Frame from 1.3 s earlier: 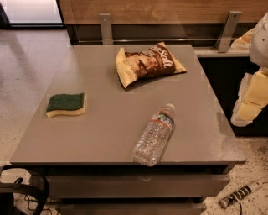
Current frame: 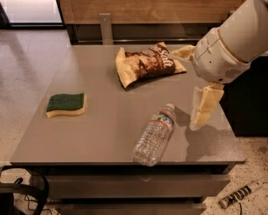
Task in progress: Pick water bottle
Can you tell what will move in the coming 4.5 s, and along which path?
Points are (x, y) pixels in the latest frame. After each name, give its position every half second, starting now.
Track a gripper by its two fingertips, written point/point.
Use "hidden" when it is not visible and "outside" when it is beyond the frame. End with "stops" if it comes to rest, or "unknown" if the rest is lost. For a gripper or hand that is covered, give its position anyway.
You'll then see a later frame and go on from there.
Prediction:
clear plastic water bottle: (155, 136) (155, 136) (155, 136) (155, 135) (153, 133) (150, 131) (148, 129) (146, 124) (147, 106) (148, 92)
robot gripper: (170, 53)/(193, 129) (151, 79)/(184, 146) (143, 88)/(178, 151) (139, 92)/(173, 149) (136, 103)/(165, 147) (138, 108)/(160, 143) (140, 114)/(156, 140) (142, 114)/(153, 134) (143, 95)/(155, 115) (144, 81)/(158, 100)

